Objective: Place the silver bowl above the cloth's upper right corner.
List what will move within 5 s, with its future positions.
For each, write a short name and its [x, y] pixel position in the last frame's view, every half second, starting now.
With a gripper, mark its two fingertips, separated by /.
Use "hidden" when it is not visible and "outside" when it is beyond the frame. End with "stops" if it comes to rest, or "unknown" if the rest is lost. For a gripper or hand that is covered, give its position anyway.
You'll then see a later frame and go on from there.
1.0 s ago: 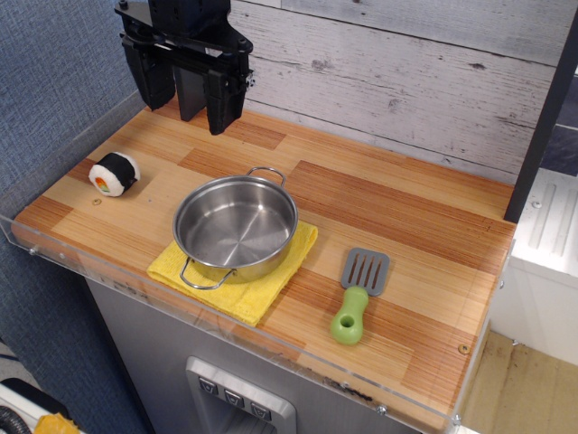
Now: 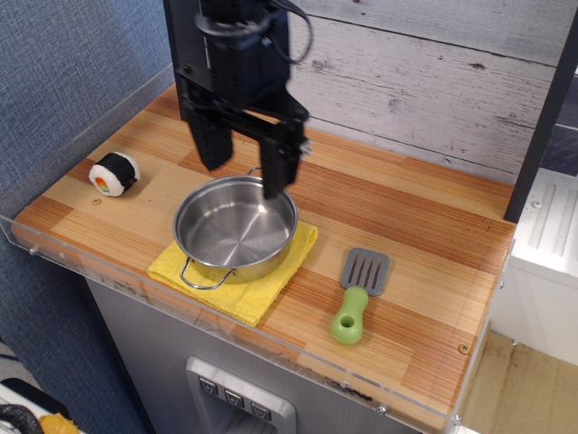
silver pot with two handles: [236, 230] [236, 230] [236, 230] [236, 230] [236, 230] [226, 230] [219, 225] [211, 212] [276, 175] [335, 172] [353, 183]
black robot gripper: [214, 167]/[274, 197] [249, 213]/[305, 248] [234, 236]/[290, 266] [235, 239]/[290, 269] [239, 248]/[279, 271] [253, 256]/[268, 266] [243, 238]/[256, 246] [220, 195]/[233, 202] [283, 150]/[296, 156] [350, 158]/[364, 165] [378, 188]/[392, 195]

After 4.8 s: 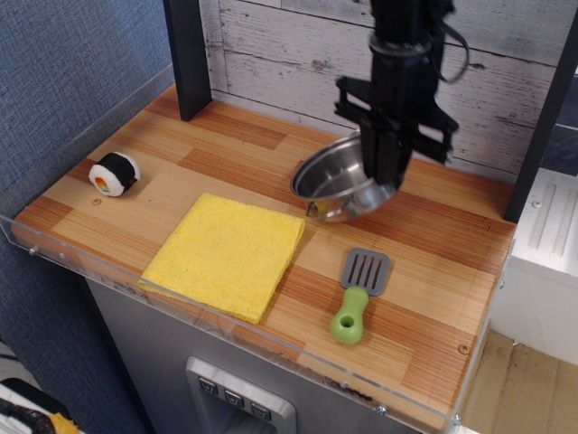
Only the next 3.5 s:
silver pot with two handles: [347, 176] [361, 194] [354, 201] [348, 189] [348, 184] [357, 187] stops
black robot gripper: [371, 177]/[386, 184] [388, 204]/[401, 211] [385, 221]/[396, 229] [378, 210]/[390, 218] [376, 206]/[392, 216] [368, 194]/[394, 209] [307, 110]/[355, 131] [257, 43]/[323, 69]

